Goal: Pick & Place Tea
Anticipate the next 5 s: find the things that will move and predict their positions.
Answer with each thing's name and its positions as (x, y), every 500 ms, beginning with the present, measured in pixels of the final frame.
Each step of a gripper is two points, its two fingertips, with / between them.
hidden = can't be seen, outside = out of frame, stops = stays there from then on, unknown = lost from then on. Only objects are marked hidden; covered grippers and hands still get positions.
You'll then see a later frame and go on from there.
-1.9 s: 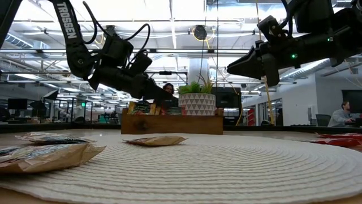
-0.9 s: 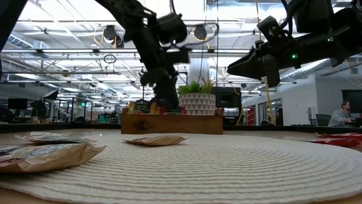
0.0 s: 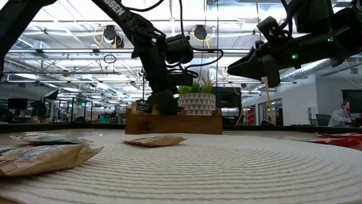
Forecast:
red tea packet: (335, 135) (335, 135) (335, 135) (335, 135) (335, 135) (335, 135) (335, 135) (335, 135) (335, 134) (336, 132) (316, 132)
robot's left gripper: (177, 125)/(177, 125) (177, 127)/(176, 127) (172, 121)/(172, 121) (176, 124)/(176, 125) (180, 113)/(180, 115) (192, 74)/(192, 74) (183, 60)/(183, 60) (181, 64)/(181, 64) stops
robot's right gripper: (226, 71)/(227, 69) (226, 72)/(227, 69) (226, 72)/(227, 69) (226, 72)/(227, 69) (226, 72)/(227, 69) (234, 75)/(234, 73) (298, 99)/(298, 97) (338, 127)/(341, 123) (355, 137)/(357, 132) outside (322, 123)/(322, 123)

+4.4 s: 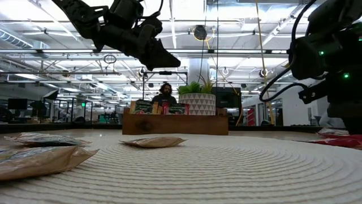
red tea packet: (336, 133) (326, 132) (285, 134) (285, 134) (287, 134) (291, 135) (297, 136) (299, 136) stops
robot's right gripper: outside (339, 130)/(339, 130) (281, 107)/(281, 107) (300, 129)/(297, 126) (279, 126)/(279, 123) (288, 134)/(289, 136) (295, 128)/(293, 132) (296, 129)/(302, 133) (282, 123)/(283, 130) (303, 131)/(298, 128) (312, 143)/(309, 141)

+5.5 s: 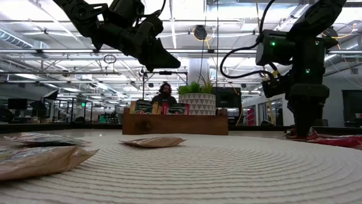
red tea packet: (301, 134) (254, 109) (227, 80) (221, 73) (221, 74) (211, 77) (190, 79) (177, 80) (177, 96) (176, 111) (175, 112)
robot's left gripper: (181, 65)/(181, 64) (183, 61)/(183, 60) (183, 58)/(184, 56) (206, 59)/(210, 52) (218, 72)/(223, 66) (216, 72)/(221, 69) (200, 65)/(200, 65) (174, 77)/(174, 77) (176, 98)/(176, 98) (173, 105)/(173, 106) (175, 105)/(175, 105)
robot's right gripper: (304, 142)/(304, 142) (251, 115)/(251, 115) (221, 75)/(221, 75) (218, 74)/(218, 74) (219, 77)/(219, 77) (219, 76)/(219, 76) (218, 82)/(218, 82) stops

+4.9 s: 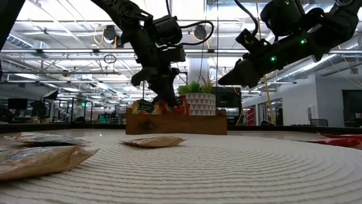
red tea packet: (175, 111) (175, 116) stops
robot's left gripper: (175, 104)/(175, 104) (176, 107)/(175, 108) (175, 95)/(174, 100) (177, 100)/(177, 100) (184, 106)/(184, 106) (181, 121)/(181, 121) (175, 128)/(175, 128) (178, 127)/(178, 127) (177, 125)/(177, 125) (177, 121)/(177, 121) (180, 114)/(180, 114)

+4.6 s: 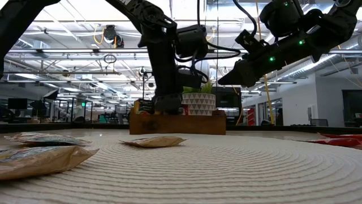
red tea packet: (346, 137) (346, 137) (346, 137) (346, 137) (346, 137) (346, 137) (346, 137) (346, 137) (346, 137) (357, 138) hidden
robot's left gripper: (177, 120)/(177, 120) (180, 114)/(180, 114) (183, 134)/(183, 134) (181, 133)/(181, 133) (181, 125)/(181, 126) (182, 124)/(181, 125) (189, 109)/(189, 109) (189, 50)/(189, 50) (174, 52)/(174, 51) (170, 60)/(170, 60) (170, 61)/(170, 61)
robot's right gripper: (218, 83)/(219, 82) (218, 82)/(219, 82) (218, 83)/(219, 82) (217, 82)/(218, 82) (217, 82)/(218, 82) (217, 82)/(218, 82) (217, 83)/(218, 82) (246, 88)/(246, 88) (343, 123)/(346, 124) outside outside

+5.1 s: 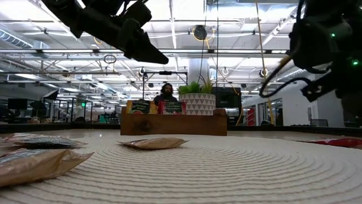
red tea packet: hidden hidden hidden (225, 70) (218, 59) (211, 61) (212, 60) (212, 62) (185, 81) (173, 98) (173, 105)
robot's left gripper: (170, 61)/(170, 61) (170, 62)/(170, 61) (170, 62)/(170, 61) (171, 59)/(171, 58) (184, 53)/(184, 49) (200, 50)/(199, 43) (209, 49)/(208, 45) (207, 49)/(207, 49) (185, 70)/(185, 70) (174, 84)/(174, 84) (177, 92)/(177, 92)
robot's right gripper: outside outside outside (255, 82)/(255, 82) (226, 53)/(226, 53) (220, 62)/(220, 62) (220, 61)/(220, 61) (220, 64)/(220, 64) (219, 74)/(219, 74) stops

